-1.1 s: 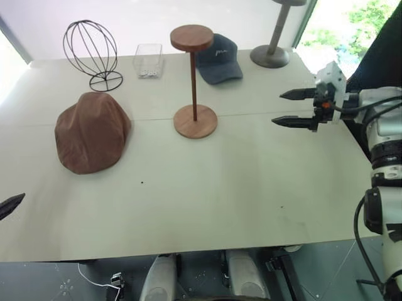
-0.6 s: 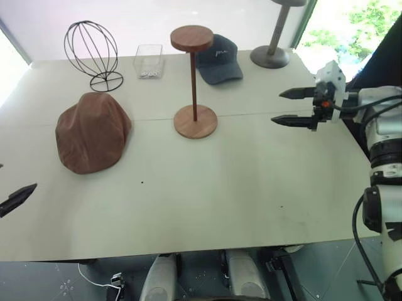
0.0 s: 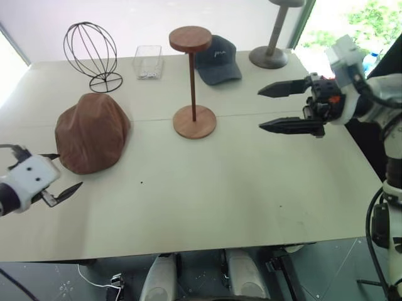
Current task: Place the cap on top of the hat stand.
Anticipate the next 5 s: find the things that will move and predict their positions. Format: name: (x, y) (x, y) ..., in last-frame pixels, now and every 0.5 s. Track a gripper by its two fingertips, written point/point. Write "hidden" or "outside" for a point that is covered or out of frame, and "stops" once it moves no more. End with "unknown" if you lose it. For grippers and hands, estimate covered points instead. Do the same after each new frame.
brown flat cap: (93, 133) (93, 133) (97, 129) (96, 121) (105, 109) (142, 68) (178, 27) (198, 26) (200, 58) (198, 63) (198, 63)
left gripper: (60, 155)/(83, 182) (85, 147)/(99, 173) (95, 144)/(101, 166) (78, 132)/(86, 144) (90, 125)/(92, 128) (116, 77)/(118, 80) (142, 29)/(144, 32) (161, 23)/(162, 27) (161, 47)/(164, 57) (131, 50)/(150, 87) (102, 74)/(122, 105)
right gripper: (258, 93)/(259, 125) (247, 103)/(245, 137) (249, 95)/(242, 127) (247, 89)/(239, 121) (249, 82)/(240, 114) (270, 69)/(257, 100) (291, 55)/(275, 86) (303, 45)/(285, 76) (294, 50)/(276, 79) (283, 57)/(264, 87) (244, 76)/(225, 114)

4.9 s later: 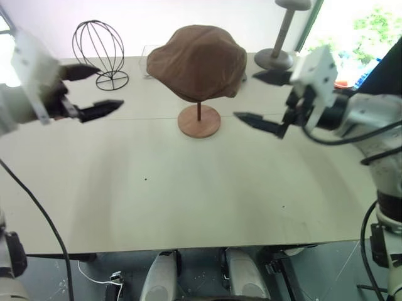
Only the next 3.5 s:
brown flat cap: (198, 63) (198, 63) (196, 63) (188, 60) (188, 46) (186, 56) (187, 61) (187, 63)
left gripper: (101, 70)/(124, 102) (104, 91)/(114, 119) (108, 80)/(117, 108) (106, 76)/(117, 104) (102, 66)/(114, 92) (68, 45)/(85, 65) (61, 38)/(79, 58) (71, 42)/(87, 61)
right gripper: (252, 76)/(233, 114) (214, 77)/(193, 115) (191, 75)/(177, 104) (187, 77)/(188, 83) (194, 37)/(197, 45) (193, 61)/(196, 66) (203, 70)/(195, 96) (243, 79)/(227, 117)

